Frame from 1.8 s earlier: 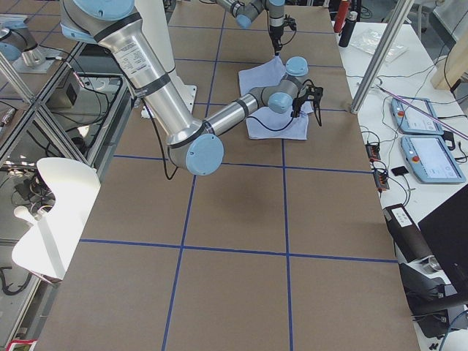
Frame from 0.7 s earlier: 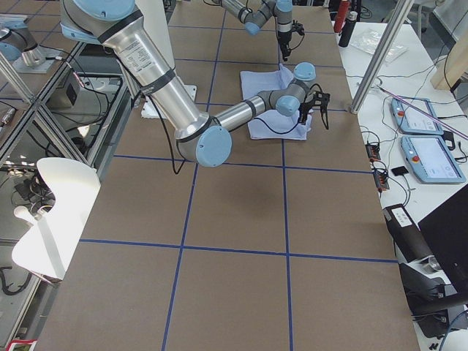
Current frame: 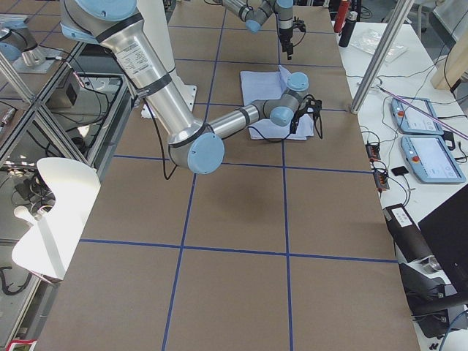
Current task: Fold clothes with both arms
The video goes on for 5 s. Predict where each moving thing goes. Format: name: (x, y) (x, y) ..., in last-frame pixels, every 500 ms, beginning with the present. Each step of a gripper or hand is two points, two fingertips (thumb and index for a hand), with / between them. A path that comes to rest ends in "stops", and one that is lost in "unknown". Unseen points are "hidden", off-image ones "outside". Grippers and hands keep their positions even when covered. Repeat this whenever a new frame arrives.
light blue shirt: (276, 105) (276, 105) (276, 105) (276, 105) (276, 105) (276, 105) (267, 111) (255, 118) (242, 126) (237, 129) (235, 129)
robot's left gripper: (284, 53)/(288, 60) (283, 49)/(288, 56) (283, 47)/(287, 55) (282, 46)/(287, 54) (282, 46)/(287, 53) (283, 45)/(288, 52) (283, 43)/(288, 51) (283, 43)/(288, 50) (283, 43)/(288, 50) (282, 42)/(287, 50) (274, 45)/(278, 52)
robot's right gripper: (299, 117)/(295, 132) (277, 123)/(273, 139) (267, 127)/(263, 142) (264, 130)/(262, 138) (262, 133)/(262, 133) (256, 132)/(256, 132) (240, 134)/(240, 134) (223, 134)/(223, 134) (198, 137)/(198, 137) (184, 139)/(184, 140) (202, 120)/(198, 133)

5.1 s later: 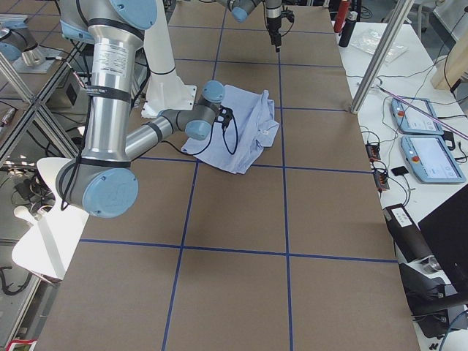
light blue shirt: (234, 129) (234, 129) (234, 129) (234, 129) (234, 129) (234, 129) (234, 129) (236, 128) (246, 118) (257, 108) (266, 106)
robot's left gripper: (268, 48)/(272, 55) (238, 65)/(242, 71) (230, 76)/(236, 81) (225, 83)/(231, 89) (225, 84)/(230, 90) (226, 86)/(230, 90) (227, 88)/(228, 89) (231, 86)/(231, 86) (254, 76)/(254, 76) (284, 71)/(284, 71) (307, 76)/(307, 76)
robot's right gripper: (209, 115)/(204, 130) (231, 101)/(226, 119) (235, 97)/(231, 116) (236, 97)/(232, 116) (236, 98)/(232, 116) (236, 98)/(232, 117) (237, 99)/(232, 117) (238, 99)/(234, 118) (241, 99)/(236, 118) (243, 99)/(238, 118) (245, 100)/(240, 119)

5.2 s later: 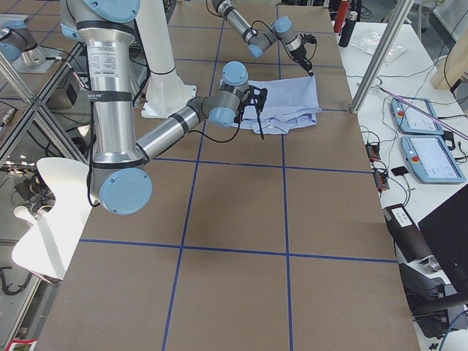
hand on the left: outside outside outside outside (75, 114)/(80, 119) (74, 111)/(77, 116) (72, 108)/(73, 114) (81, 98)/(81, 103) (39, 63)/(34, 68) (9, 39)/(1, 44) (5, 32)/(0, 37)
robot's left gripper: (311, 76)/(311, 76) (313, 70)/(316, 72) (303, 59)/(309, 62) (297, 51)/(303, 54) (293, 50)/(298, 54) stops
robot's right gripper: (246, 101)/(241, 120) (251, 101)/(247, 120) (262, 101)/(260, 118) (267, 102)/(265, 117) (268, 98)/(267, 112) (269, 103)/(269, 116) (268, 110)/(268, 121) (269, 113)/(269, 116) (273, 106)/(273, 113) (273, 108)/(273, 119) (274, 112)/(274, 120)

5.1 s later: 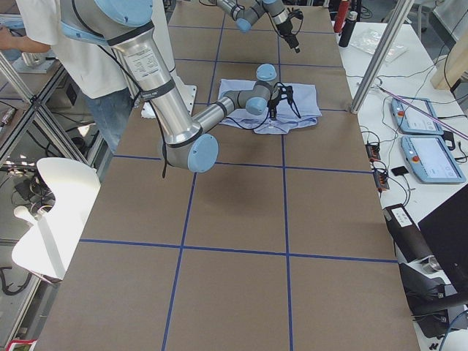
hand on the left: (4, 31)/(0, 35) (5, 30)/(0, 35) (5, 30)/(0, 35) (3, 60)/(0, 66) (1, 94)/(0, 102) outside outside outside outside outside outside

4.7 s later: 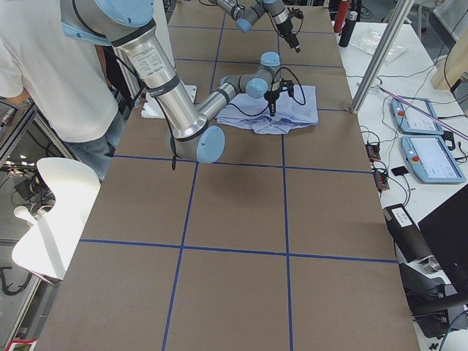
hand on the left: outside outside (3, 36)/(0, 35) (3, 34)/(0, 34) (2, 32)/(0, 34) (2, 32)/(0, 34) (18, 52)/(16, 54) (49, 92)/(48, 96) (71, 128)/(69, 133) (65, 153)/(61, 158) (55, 173)/(49, 178)
robot's left gripper: (293, 48)/(298, 52) (293, 48)/(298, 52) (292, 48)/(298, 52) (290, 46)/(295, 49) (289, 44)/(294, 46) (289, 43)/(294, 46) stops
robot's right gripper: (272, 115)/(272, 115) (273, 119)/(273, 119) (275, 116)/(276, 120) (274, 109)/(275, 121) (270, 117)/(270, 125) (268, 125)/(268, 126) (268, 122)/(268, 123) (268, 119)/(269, 124) (268, 123)/(269, 127) stops

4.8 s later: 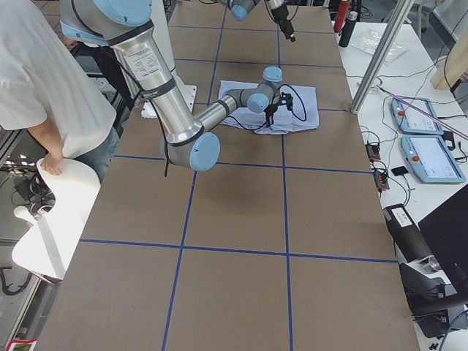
white plastic chair: (56, 219) (50, 232) (48, 237) stops
hand on the left: (61, 170)/(56, 175) (44, 179)/(38, 184) outside outside outside (78, 107)/(83, 112) (74, 104)/(79, 109) (71, 100)/(74, 106) outside outside outside
hand on the right: (68, 50)/(75, 46) (67, 50)/(75, 47) (67, 50)/(75, 47) (68, 50)/(75, 47) (65, 52)/(72, 49) (62, 57)/(67, 63) (67, 64)/(72, 71) (74, 72)/(79, 78) (83, 71)/(89, 76) (88, 66)/(94, 71) outside
robot's left gripper: (289, 40)/(293, 42) (289, 40)/(293, 42) (288, 40)/(293, 43) (281, 45)/(287, 47) (252, 60)/(258, 61) (228, 73)/(234, 75) (221, 79)/(227, 82) (218, 82)/(224, 86) (219, 86)/(222, 87) (224, 82)/(225, 82) (225, 81)/(225, 81)
robot's right gripper: (268, 126)/(268, 126) (266, 121)/(266, 121) (265, 124)/(265, 125) (270, 110)/(271, 122) (265, 95)/(265, 111) (258, 90)/(257, 106) (256, 90)/(255, 106) (255, 91)/(254, 107) (253, 94)/(252, 110) (243, 96)/(240, 110) (229, 101)/(222, 113)

